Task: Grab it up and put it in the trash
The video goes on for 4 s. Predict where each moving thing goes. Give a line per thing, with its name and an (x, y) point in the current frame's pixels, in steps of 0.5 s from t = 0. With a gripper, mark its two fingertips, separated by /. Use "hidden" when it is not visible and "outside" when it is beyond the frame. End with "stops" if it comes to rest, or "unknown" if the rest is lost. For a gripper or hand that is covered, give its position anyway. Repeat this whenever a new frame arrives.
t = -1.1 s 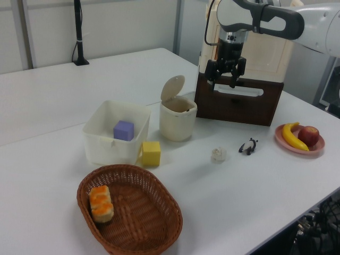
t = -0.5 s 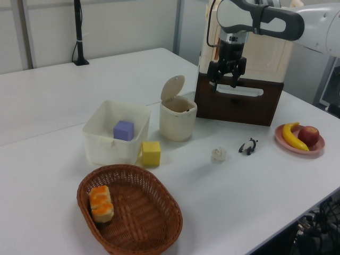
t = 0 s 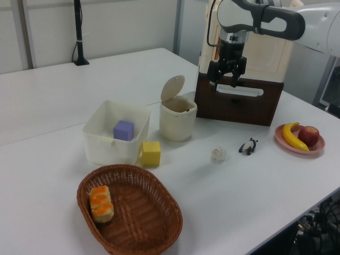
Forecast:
crumpled white paper ball: (219, 155) (219, 155) (219, 155) (219, 155) (219, 153) (216, 139) (207, 109) (200, 90) hidden
gripper: (233, 87)/(214, 91) (232, 95)/(214, 100) (232, 122)/(215, 128) (230, 140)/(215, 149) (229, 152)/(221, 159) (222, 142)/(220, 143) (213, 107)/(211, 108) (204, 91)/(198, 93) (204, 92)/(186, 98)

